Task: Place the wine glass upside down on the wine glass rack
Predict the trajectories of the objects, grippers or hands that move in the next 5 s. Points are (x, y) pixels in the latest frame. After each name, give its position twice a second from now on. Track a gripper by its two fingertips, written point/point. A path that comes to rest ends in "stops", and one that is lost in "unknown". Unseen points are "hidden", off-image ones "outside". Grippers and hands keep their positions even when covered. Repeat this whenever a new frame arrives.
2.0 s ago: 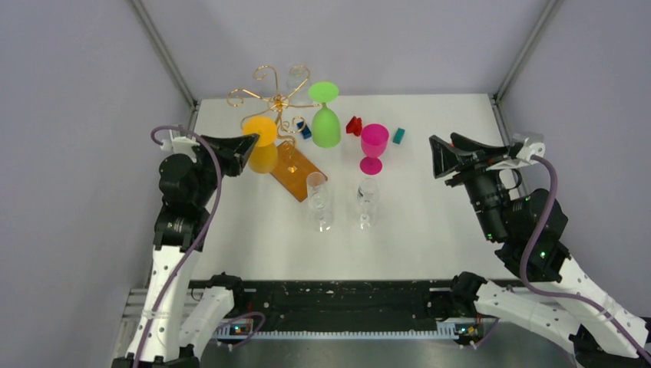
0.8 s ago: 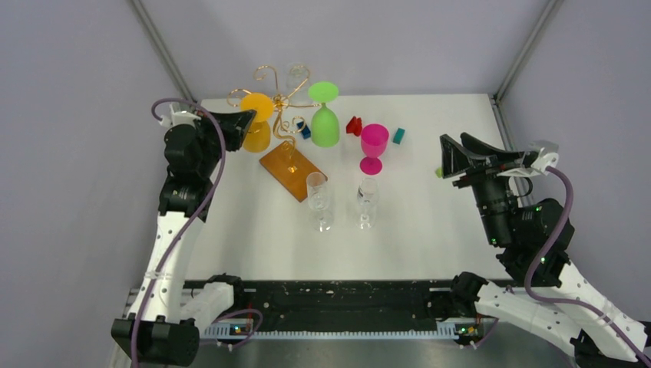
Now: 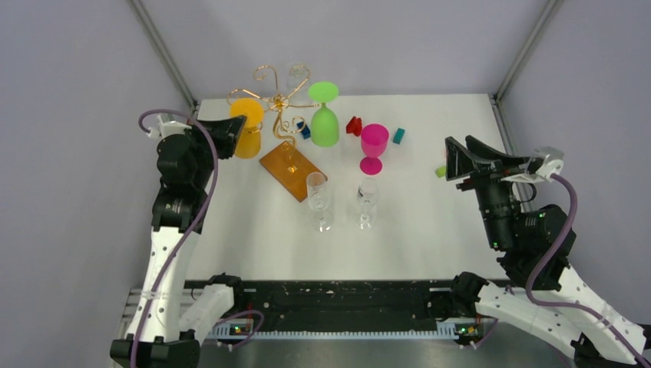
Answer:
orange wine glass: (247, 128) (255, 141) (258, 145) (260, 146) stops
clear wine glass with label: (367, 201) (367, 201) (367, 201) (367, 201) (367, 201) (367, 201) (367, 201) (367, 201) (370, 199) (375, 197) (387, 172)
robot's left gripper: (242, 116)/(242, 116) (252, 127)/(252, 127) (256, 128)/(256, 125) (258, 137)/(261, 124) (259, 149)/(265, 127) (253, 156)/(262, 139) (252, 157)/(262, 142) (254, 157)/(263, 141) (254, 157)/(264, 141) (250, 157)/(261, 143) (256, 157)/(265, 148)
robot's right gripper: (450, 136)/(466, 135) (450, 136)/(466, 135) (450, 136)/(466, 135) (450, 137)/(466, 136) (431, 134)/(451, 134) (373, 160)/(394, 154) (371, 172)/(387, 167) (374, 180)/(386, 176) (377, 183)/(380, 182) (387, 181)/(387, 181) (422, 155)/(423, 155)

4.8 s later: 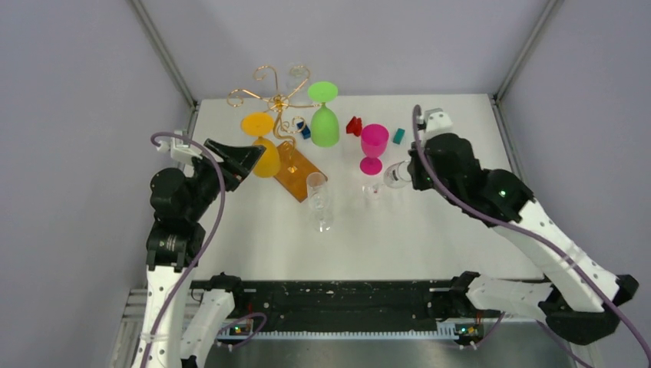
clear wine glass with label: (390, 179) (381, 158) (362, 167) (342, 177) (342, 174) (343, 172) (341, 173) (338, 176) (336, 185) (345, 200) (372, 228)
robot's left gripper: (253, 157)/(263, 145) (262, 161)/(271, 156) (275, 171)/(286, 172) (285, 175)/(297, 176) (287, 177)/(297, 178) (295, 178)/(296, 178) (293, 176)/(294, 176) (286, 173)/(287, 174) (282, 167)/(283, 168) (287, 171)/(289, 172) (330, 191)/(331, 193)
robot's right gripper: (411, 166)/(412, 165) (416, 147)/(416, 147) (373, 159)/(374, 158) (367, 163)/(367, 162) (377, 156)/(378, 155) (374, 158)/(375, 157) (379, 161)/(381, 159) (405, 157)/(410, 151) (427, 152)/(436, 149) (399, 155)/(417, 151) (383, 179)/(403, 167)

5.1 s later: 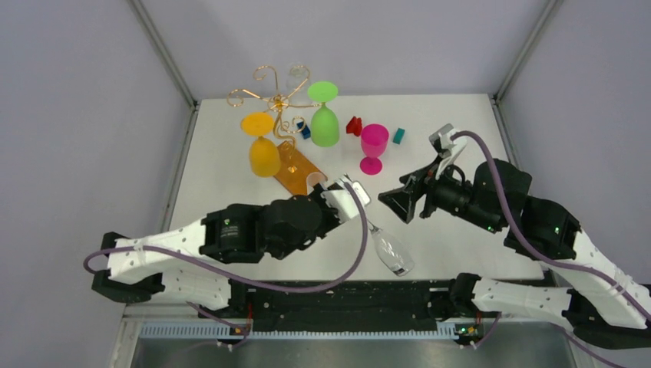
clear wine glass with label: (380, 237) (378, 241) (375, 245) (372, 249) (371, 244) (378, 219) (380, 185) (372, 157) (360, 143) (342, 140) (327, 139)
robot's left gripper: (341, 196)/(342, 197) (341, 198)/(342, 200) (347, 210)/(348, 212) (343, 206)/(344, 208) (342, 201)/(342, 202) (315, 170)/(337, 196) (238, 155)/(270, 165) (242, 142)/(277, 148) (219, 146)/(253, 148) (219, 149)/(253, 152) (219, 150)/(253, 154)
robot's right gripper: (380, 193)/(398, 179) (374, 228)/(383, 213) (362, 233)/(368, 219) (355, 234)/(359, 225) (356, 230)/(356, 230) (363, 213)/(364, 212) (378, 167)/(379, 167) (367, 144)/(367, 143) (347, 133)/(347, 132) (328, 129)/(328, 129) (319, 135)/(319, 134)

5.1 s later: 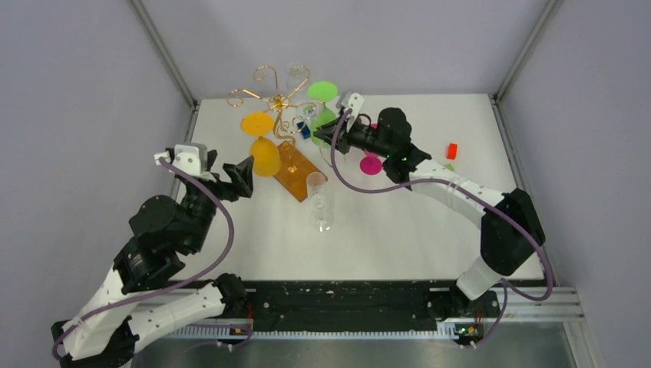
orange wine glass: (262, 147) (262, 147) (262, 147) (262, 147) (262, 147) (262, 147) (263, 145) (265, 144) (264, 148) (263, 139) (268, 130)
clear wine glass with label: (323, 138) (317, 138) (311, 138) (306, 138) (303, 139) (303, 146) (305, 144) (307, 140) stops
robot's left gripper: (219, 150)/(254, 155) (220, 151)/(255, 156) (216, 152)/(251, 158) (213, 153)/(248, 159) (211, 154)/(246, 159) (211, 155)/(245, 160) stops
robot's right gripper: (316, 131)/(316, 130) (308, 130)/(308, 130) (300, 132)/(300, 131) (295, 132)/(295, 132) (290, 135)/(290, 134) (290, 144)/(290, 143) (297, 139)/(297, 139) (298, 130)/(298, 130) stops

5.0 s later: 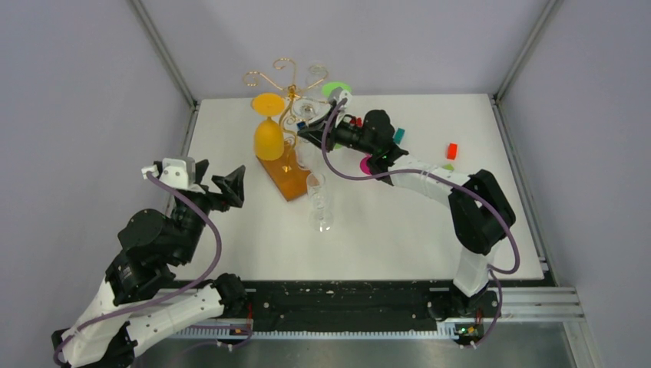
orange wine glass: (269, 129) (253, 142) (249, 148) stops
green wine glass: (334, 117) (319, 119) (314, 121) stops
clear wine glass with label: (306, 138) (295, 144) (293, 146) (292, 148) stops
robot's right gripper: (299, 132)/(300, 130) (288, 140)/(289, 138) (287, 142)/(287, 140) (286, 146)/(289, 138) (285, 151)/(290, 136) (287, 150)/(293, 132) (297, 154)/(304, 137) (307, 159)/(316, 142) (312, 166)/(323, 151) (316, 171)/(328, 159) (315, 171)/(327, 159)

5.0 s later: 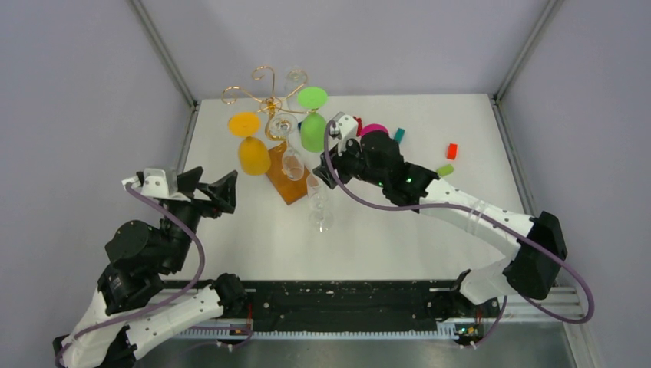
clear champagne flute: (319, 200) (320, 200) (321, 200) (325, 201) (330, 200) (343, 195) (371, 169) (353, 161) (319, 162) (284, 163) (270, 174)
robot's left gripper: (204, 166)/(236, 169) (201, 167)/(233, 170) (200, 167)/(233, 170) (200, 168)/(233, 171) (203, 169)/(234, 171) (207, 170)/(236, 172) (212, 168)/(235, 173) (222, 162)/(246, 168) (248, 159)/(258, 165) (244, 155)/(241, 163) (249, 151)/(241, 157)
robot's right gripper: (314, 170)/(326, 159) (315, 177)/(325, 166) (316, 181)/(323, 172) (328, 184)/(330, 181) (334, 185)/(335, 183) (355, 179)/(357, 177) (410, 163)/(412, 161) (385, 154)/(386, 152) (348, 158)/(350, 156) (331, 174)/(333, 171) (321, 191)/(323, 189)

